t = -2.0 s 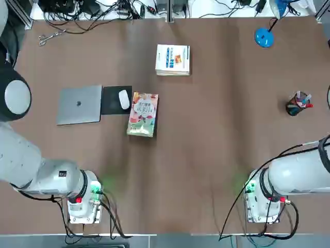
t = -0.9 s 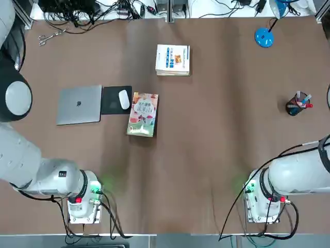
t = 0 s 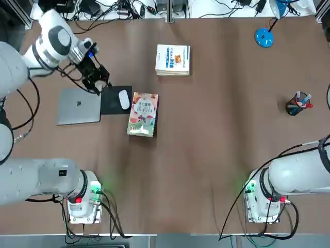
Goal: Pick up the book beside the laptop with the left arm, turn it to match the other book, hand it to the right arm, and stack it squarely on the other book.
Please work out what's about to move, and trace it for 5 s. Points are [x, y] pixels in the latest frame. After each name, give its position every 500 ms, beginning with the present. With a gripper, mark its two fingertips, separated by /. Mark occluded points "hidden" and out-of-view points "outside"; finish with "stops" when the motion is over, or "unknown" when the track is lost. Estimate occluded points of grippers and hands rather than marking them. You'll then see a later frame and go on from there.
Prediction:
colorful pink and green book: [143, 115] [143, 115] [143, 115] [143, 115] [143, 115] [143, 115] [143, 114] [146, 109] [146, 95] [143, 75] [141, 51]
left gripper: [110, 86]/[98, 94] [117, 98]/[107, 107] [123, 108]/[116, 118] [127, 115]/[121, 124] [130, 119]/[124, 126] [133, 122]/[128, 127] [135, 125]/[131, 128] [135, 122]/[133, 124] [134, 105]/[132, 107] [130, 85]/[128, 87] [128, 59]/[126, 61]

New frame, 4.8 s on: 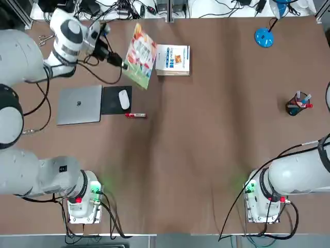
colorful pink and green book: [140, 56] [144, 42] [147, 42] [157, 47] [166, 51] [168, 53] [170, 54] [171, 54] [171, 53] [172, 54] [172, 57]
left gripper: [127, 67]/[125, 69] [130, 49]/[128, 51] [133, 40]/[131, 42] [143, 43]/[141, 45] [151, 47]/[150, 48] [153, 46]/[151, 47] [156, 46]/[154, 47] [157, 45]/[156, 47] [158, 45]/[156, 46] [158, 45]/[156, 47] [158, 48]/[156, 50]

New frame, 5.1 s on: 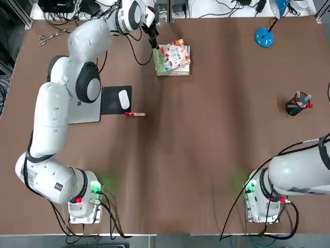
left gripper: [158, 48]/[156, 50] [145, 34]/[143, 36] outside outside outside outside outside outside outside outside outside
right gripper: outside outside outside [203, 24]/[205, 25] [189, 34]/[190, 36] [184, 41]/[185, 44] [181, 44]/[183, 47] [181, 44]/[183, 47] [182, 45]/[183, 47] [184, 47]/[185, 49] [185, 48]/[186, 50]

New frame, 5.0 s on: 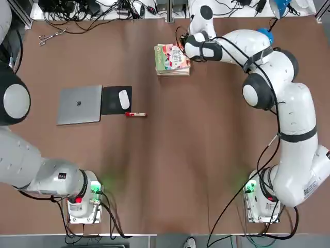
right gripper: [185, 48]/[186, 50] [186, 49]/[187, 51] [186, 49]/[187, 51] [186, 49]/[187, 51] [186, 48]/[187, 51] [186, 46]/[188, 49] [187, 43]/[188, 47] [187, 40]/[189, 44] outside outside outside

